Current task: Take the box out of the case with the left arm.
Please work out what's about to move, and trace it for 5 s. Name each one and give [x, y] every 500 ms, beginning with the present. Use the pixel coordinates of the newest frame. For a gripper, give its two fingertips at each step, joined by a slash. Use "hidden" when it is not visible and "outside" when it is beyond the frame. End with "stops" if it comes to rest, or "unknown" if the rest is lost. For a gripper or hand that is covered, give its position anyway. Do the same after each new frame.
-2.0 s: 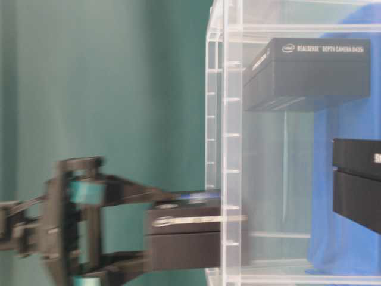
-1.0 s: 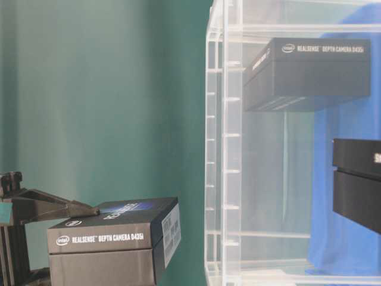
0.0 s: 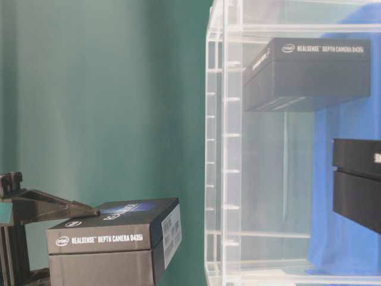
black RealSense camera box: [113, 245] [113, 245] [111, 249] [120, 277] hidden hidden hidden [360, 283] stops
black gripper with teal tape: [99, 212]/[101, 281] [99, 212]/[101, 281] [96, 214]/[98, 285] [67, 269]/[70, 285] outside outside outside [364, 285]/[364, 285] [366, 285]/[366, 285] [368, 285]/[368, 285] [277, 285]/[277, 285]

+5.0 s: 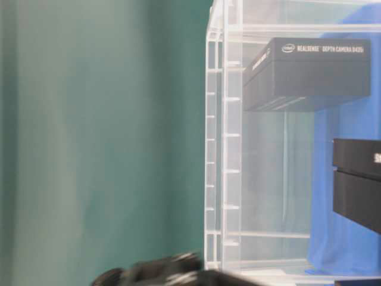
black gripper with teal tape: [277, 285]/[277, 285] outside outside outside outside outside outside outside outside [145, 229]/[150, 259] [157, 123]/[167, 189]

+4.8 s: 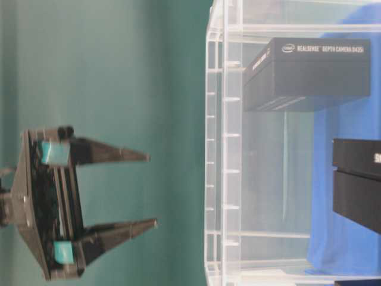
black gripper with teal tape: [149, 157]/[157, 223] [168, 76]/[180, 143] [197, 49]/[203, 116] [205, 44]/[211, 112] [209, 45]/[215, 111] [211, 45]/[217, 111] [219, 47]/[225, 113] [248, 51]/[251, 117] [260, 46]/[264, 110] [271, 45]/[275, 108] [281, 48]/[286, 108]

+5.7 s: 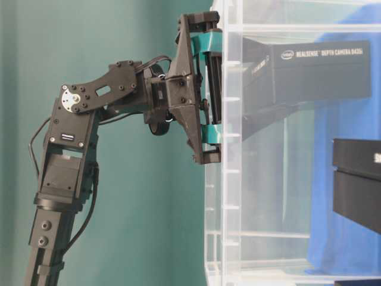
black RealSense camera box: [307, 77] [252, 74] [196, 71] [150, 67] [136, 68] [132, 70] [132, 70] [132, 70] [122, 54] [104, 30] [110, 16]
black gripper with teal tape: [296, 52]/[299, 107] [246, 50]/[251, 106] [196, 48]/[203, 104] [150, 43]/[158, 100] [135, 43]/[143, 101] [130, 45]/[139, 104] [130, 45]/[139, 104] [130, 45]/[138, 104] [122, 27]/[132, 93] [100, 6]/[113, 81] [110, 0]/[127, 73]

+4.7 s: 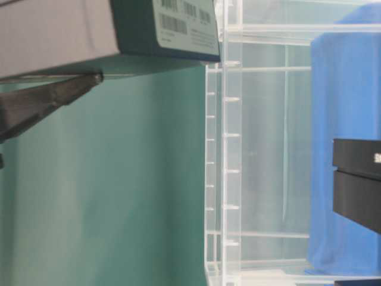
black RealSense camera box: [95, 21] [120, 13] [219, 14] [348, 22] [363, 26] [366, 42] [366, 46] [367, 48] [368, 44] [368, 43] [368, 48]
black gripper with teal tape: [88, 0]/[102, 77] [126, 0]/[144, 69] [222, 0]/[244, 74] [343, 0]/[362, 83] [375, 0]/[378, 74] [380, 0]/[380, 73] [380, 0]/[380, 82] [380, 0]/[380, 86] [380, 0]/[380, 89] [335, 0]/[354, 76] [228, 0]/[268, 69]

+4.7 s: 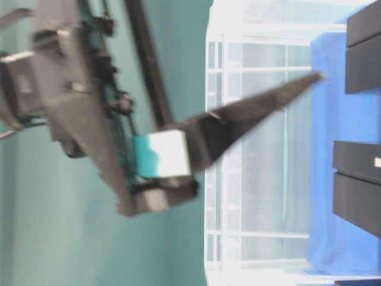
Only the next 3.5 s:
black gripper with teal tape: [286, 0]/[324, 76] [194, 0]/[235, 66] [192, 86]/[218, 188] [192, 156]/[205, 285] outside outside outside outside

